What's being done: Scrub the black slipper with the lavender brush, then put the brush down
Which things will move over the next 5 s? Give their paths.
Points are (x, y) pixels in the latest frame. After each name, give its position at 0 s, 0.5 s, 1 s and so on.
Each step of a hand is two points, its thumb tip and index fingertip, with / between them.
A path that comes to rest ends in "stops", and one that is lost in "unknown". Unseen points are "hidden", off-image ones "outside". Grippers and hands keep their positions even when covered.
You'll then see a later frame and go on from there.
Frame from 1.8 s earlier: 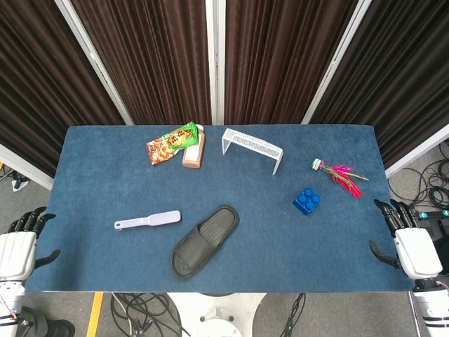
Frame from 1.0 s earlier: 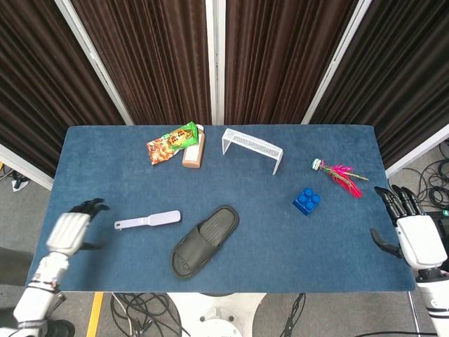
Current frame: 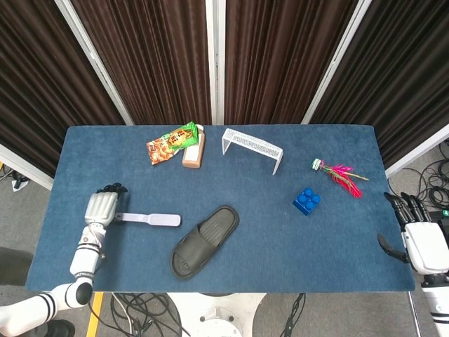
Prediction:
lavender brush: (149, 219) (149, 219) (149, 220) (149, 220) (149, 220) (150, 219) (152, 217) (154, 203) (156, 221) (158, 244) (164, 252)
left hand: (122, 220)/(127, 190) (126, 228)/(130, 203) (130, 235)/(133, 213) (133, 238)/(136, 214) (136, 238)/(140, 216) (137, 230)/(139, 215) (140, 226)/(139, 214) (146, 215)/(142, 203) (145, 227)/(147, 216) (144, 245)/(149, 235) (150, 252)/(156, 242)
right hand: (379, 235)/(384, 193) (380, 237)/(387, 195) (382, 239)/(389, 197) (381, 239)/(388, 197) (383, 239)/(390, 198) (383, 240)/(391, 199) (381, 240)/(388, 200) (368, 240)/(368, 202) (316, 240)/(301, 208) (268, 241)/(238, 211) (239, 236)/(208, 211)

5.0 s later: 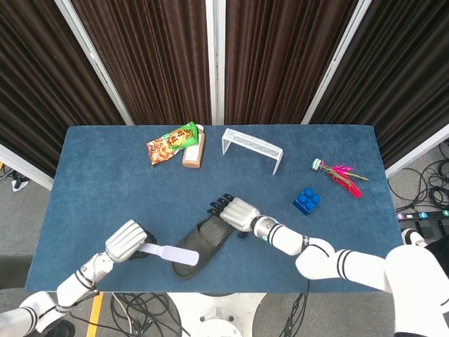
lavender brush: (164, 252) (171, 250) (172, 240) (167, 234) (166, 231) (172, 234) (171, 230) (167, 222) (173, 222) (170, 225) (159, 229)
black slipper: (204, 242) (200, 240) (200, 228) (200, 226) (199, 224) (197, 225) (198, 227) (199, 227) (199, 227) (200, 225) (202, 223)
left hand: (150, 252)/(156, 242) (155, 250)/(161, 240) (157, 242)/(163, 232) (153, 229)/(159, 217) (153, 222)/(159, 210) (159, 224)/(165, 212) (156, 219)/(162, 207) (149, 211)/(155, 200) (155, 210)/(161, 198) (154, 219)/(159, 207) (143, 225)/(147, 213)
right hand: (239, 236)/(208, 211) (229, 231)/(204, 209) (228, 223)/(207, 199) (229, 222)/(209, 198) (228, 221)/(209, 197) (226, 222)/(207, 198) (226, 223)/(207, 198) (228, 223)/(208, 198) (228, 224)/(208, 199) (228, 222)/(209, 197) (232, 221)/(212, 196)

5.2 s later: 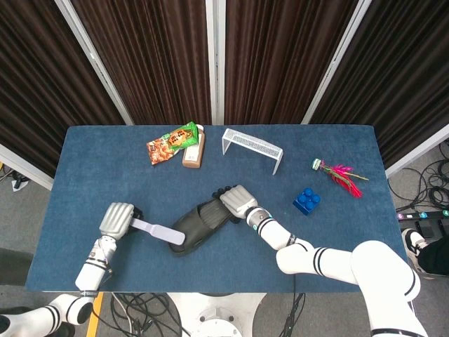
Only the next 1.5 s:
lavender brush: (154, 230) (142, 210) (145, 209) (145, 196)
left hand: (138, 226)/(142, 215) (125, 211)/(128, 200) (126, 213)/(128, 196) (119, 221)/(119, 183)
right hand: (233, 221)/(213, 195) (240, 229)/(214, 196) (261, 213)/(236, 174) (307, 211)/(290, 166)

